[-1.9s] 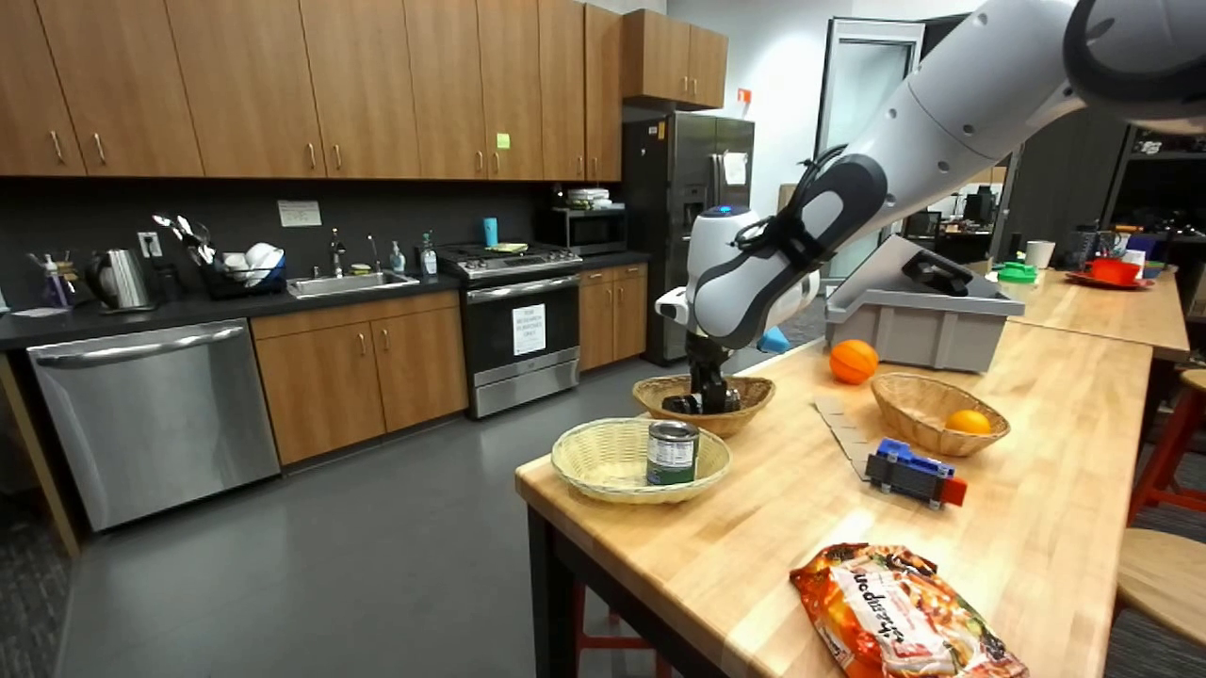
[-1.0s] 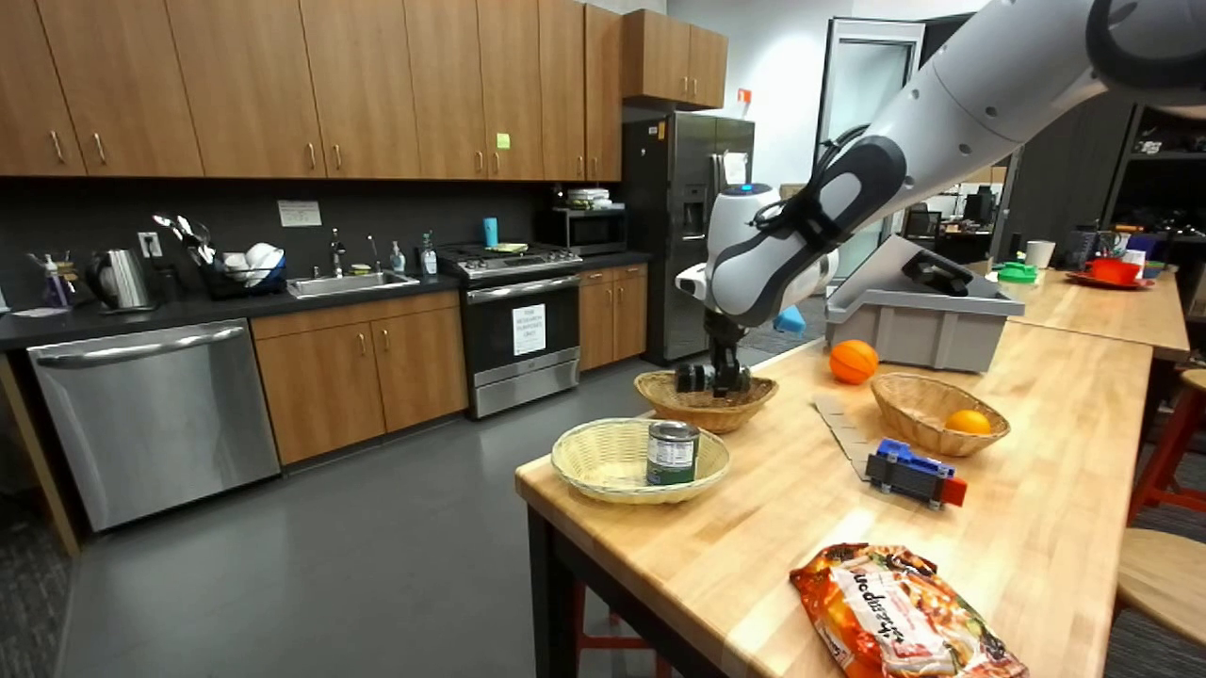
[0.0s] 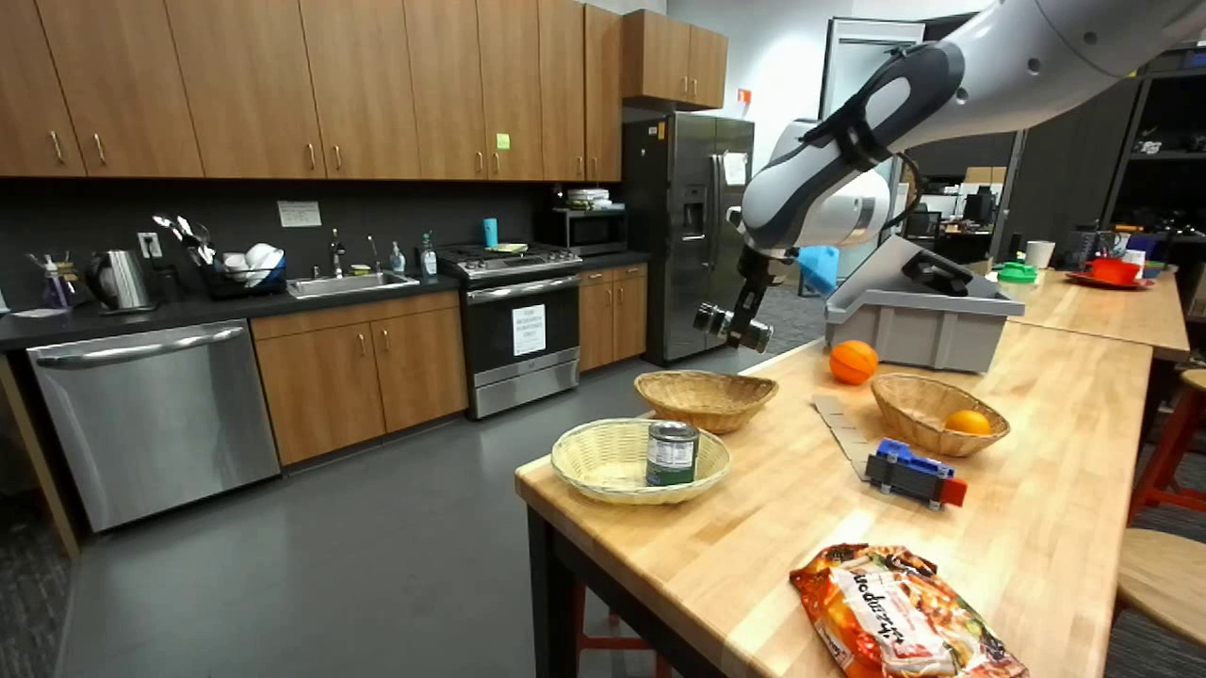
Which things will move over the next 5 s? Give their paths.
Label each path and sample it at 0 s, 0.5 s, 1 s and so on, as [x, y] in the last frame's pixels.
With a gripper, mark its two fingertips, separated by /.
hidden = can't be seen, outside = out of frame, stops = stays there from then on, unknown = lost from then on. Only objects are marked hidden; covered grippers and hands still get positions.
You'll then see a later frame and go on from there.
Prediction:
spice bottle with dark cap: [733, 328] [731, 317] [774, 340] [805, 355] [813, 353] [820, 340] [811, 359] [792, 392] stops
gripper: [737, 333]/[731, 346] [733, 326]/[721, 333] [781, 351]/[766, 357] [813, 366]/[795, 372] [821, 364]/[801, 370] [836, 344]/[815, 350] [824, 343]/[793, 354] [814, 355]/[775, 373] [801, 370]/[768, 392] stops

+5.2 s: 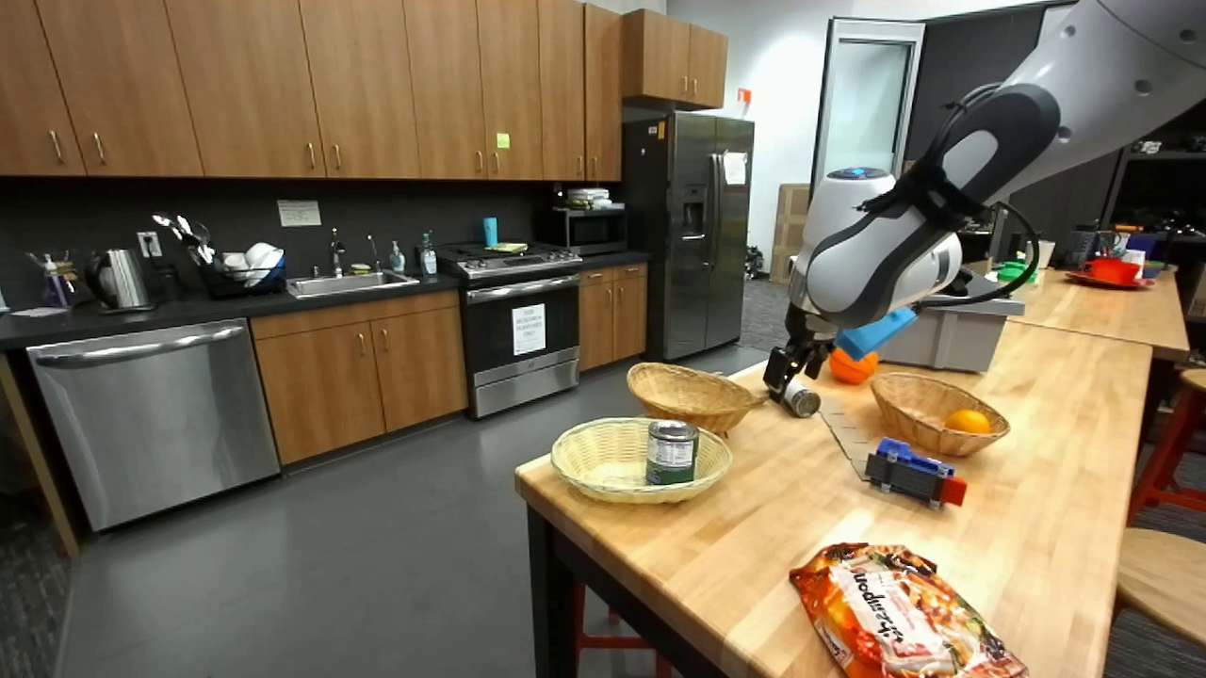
gripper: [808, 378]/[776, 401] [809, 381]/[777, 403] [810, 390]/[777, 412] [816, 415]/[781, 438] [835, 403]/[800, 428] [866, 368]/[829, 391] [890, 369]/[852, 392] [869, 361]/[831, 384] [839, 355]/[803, 378] [870, 384]/[830, 406] [907, 410]/[863, 430]

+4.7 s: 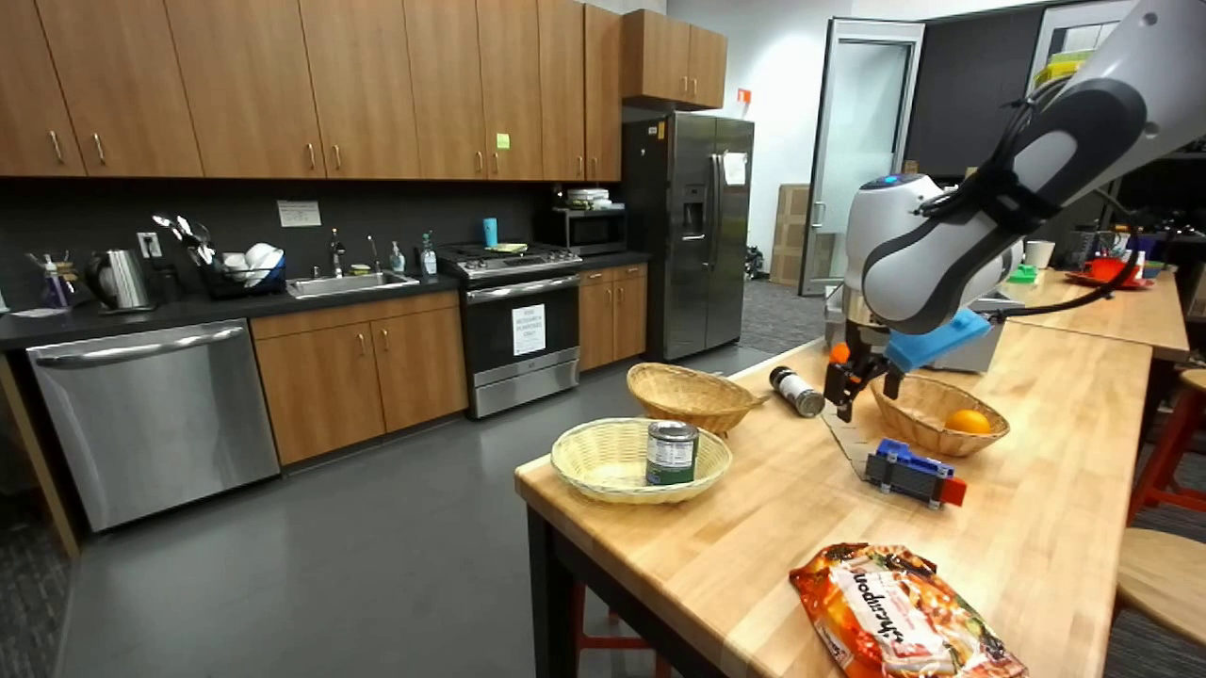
gripper: [887, 398]/[845, 419] [906, 410]/[861, 430] [905, 410]/[861, 430] [919, 390]/[875, 412] [942, 397]/[895, 418] [940, 383]/[889, 398] [969, 384]/[911, 395] [999, 404]/[934, 412] [1000, 403]/[934, 411] [1005, 420]/[940, 428] [1009, 426]/[944, 436]

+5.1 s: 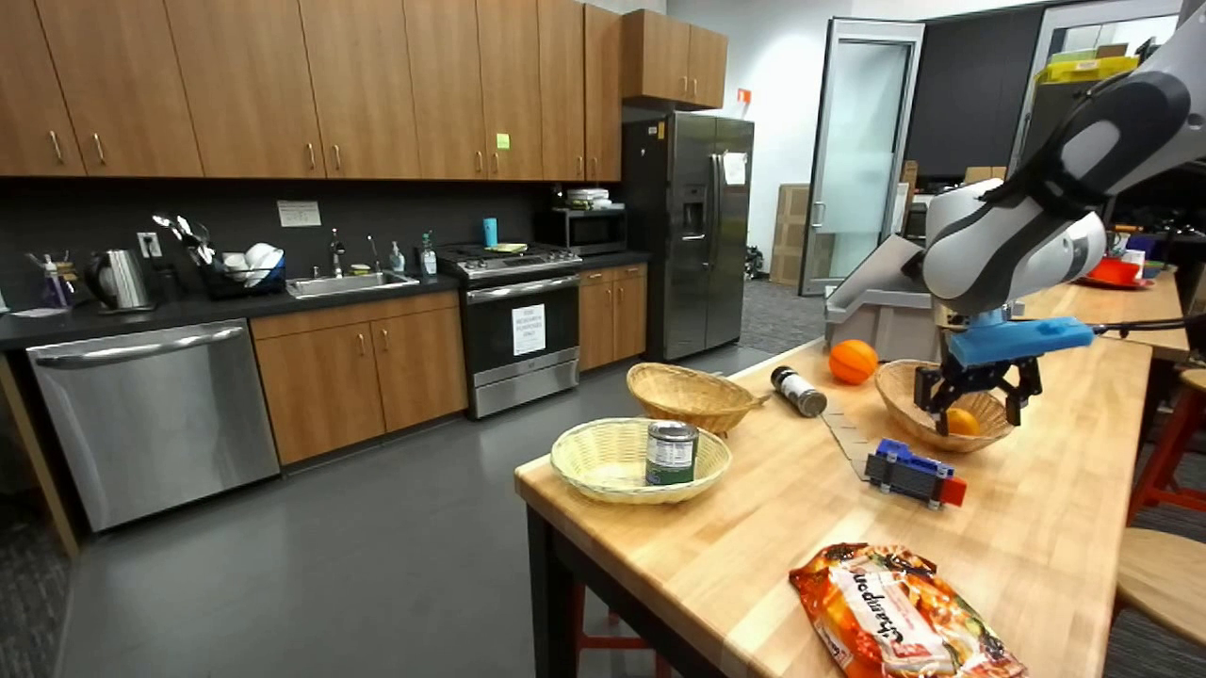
gripper: [1010, 425]/[945, 435] [1013, 411]/[950, 424] [1002, 348]/[941, 364] [970, 350]/[911, 364] [968, 371]/[911, 387] [980, 380]/[924, 397] [975, 383]/[919, 399] [965, 387]/[910, 403] [967, 394]/[912, 409] [972, 407]/[916, 422] [973, 426]/[927, 438]

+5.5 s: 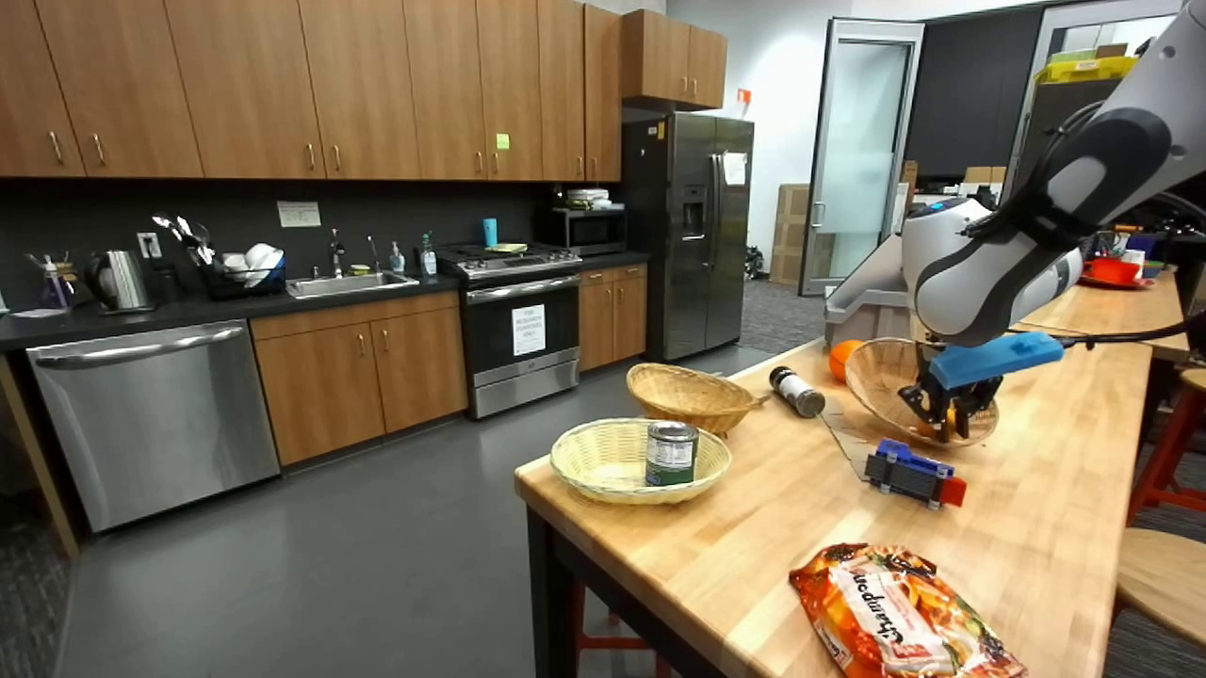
gripper: [962, 435]/[943, 440] [953, 427]/[952, 427] [965, 406]/[945, 412] [978, 389]/[928, 403] [960, 374]/[906, 393] [947, 372]/[897, 392] [961, 392]/[910, 413] [984, 399]/[931, 421] [976, 413]/[945, 425] [958, 420]/[957, 420] [954, 394]/[932, 403]

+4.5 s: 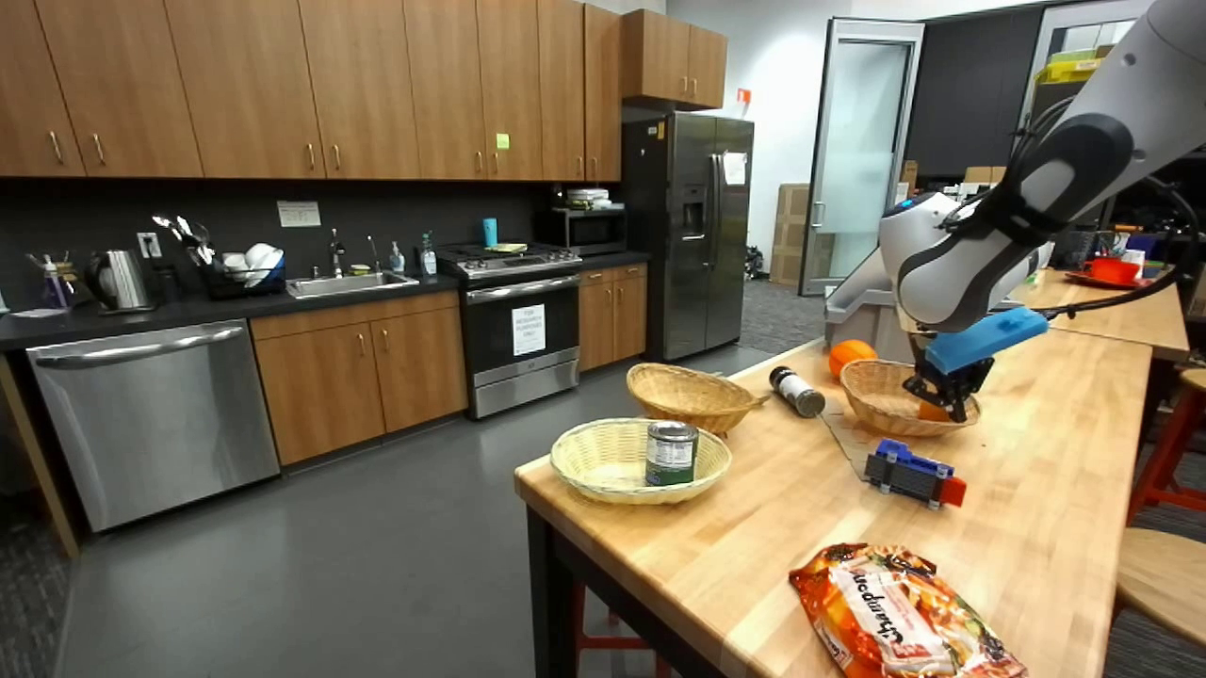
small orange fruit: [937, 411] [942, 411] [942, 411] [942, 411] [942, 411] [942, 411] [942, 411] [941, 409] [936, 404] [922, 377] [889, 346]
gripper: [959, 420]/[957, 421] [954, 398]/[934, 406] [952, 357]/[905, 376] [945, 374]/[894, 394] [963, 380]/[910, 400] [956, 382]/[905, 403] [964, 405]/[913, 426] [962, 414]/[929, 427] [957, 411]/[926, 423] [939, 380]/[908, 391] [913, 344]/[883, 356]

